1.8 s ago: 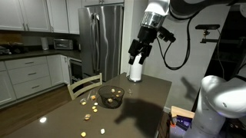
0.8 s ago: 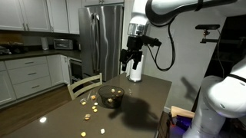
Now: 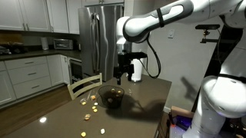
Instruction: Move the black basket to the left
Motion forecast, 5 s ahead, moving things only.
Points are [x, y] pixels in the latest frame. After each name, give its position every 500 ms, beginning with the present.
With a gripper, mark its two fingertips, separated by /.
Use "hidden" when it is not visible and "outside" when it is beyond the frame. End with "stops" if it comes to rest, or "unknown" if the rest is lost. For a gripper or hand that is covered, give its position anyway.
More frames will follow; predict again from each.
black wire basket: [111, 97] [111, 97] [111, 97] [111, 97] [111, 97] [111, 97] [108, 97] [110, 101] [112, 101] [115, 106] [113, 107]
brown shell-like piece: [110, 100] [110, 100] [110, 100] [110, 100] [110, 100] [110, 100] [108, 101] [109, 107] [113, 110] [117, 115] [118, 117]
gripper: [130, 81]/[120, 84] [132, 84]/[123, 88] [131, 85]/[123, 89] [129, 86]/[121, 91] [126, 89]/[118, 93] [125, 92]/[117, 96] [123, 94]/[119, 96] [120, 94]/[120, 94] [120, 92]/[120, 92] [119, 94]/[119, 94] [115, 96]/[115, 96]

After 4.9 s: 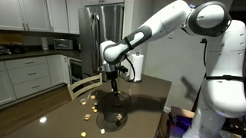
black wire basket: [115, 108] [110, 106] [103, 105] [95, 108] [86, 113] [76, 119] [67, 123] [59, 124] stops
brown shell-like piece: [119, 117] [115, 115] [108, 115] [100, 118] [91, 123] [81, 130] [71, 135] [61, 136] stops
gripper: [116, 95]/[117, 96] [110, 94]/[110, 94] [103, 92]/[103, 92] [96, 95]/[96, 95] [90, 99]/[90, 99] [85, 104]/[85, 104] [81, 108]/[81, 108] [75, 108]/[75, 108] [75, 107]/[75, 107] [76, 108]/[76, 109] [77, 103]/[72, 107]

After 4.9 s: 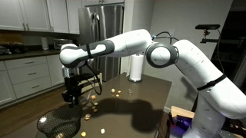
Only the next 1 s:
gripper: [77, 104]/[72, 107] [80, 95]/[71, 101] [87, 82]/[80, 90]

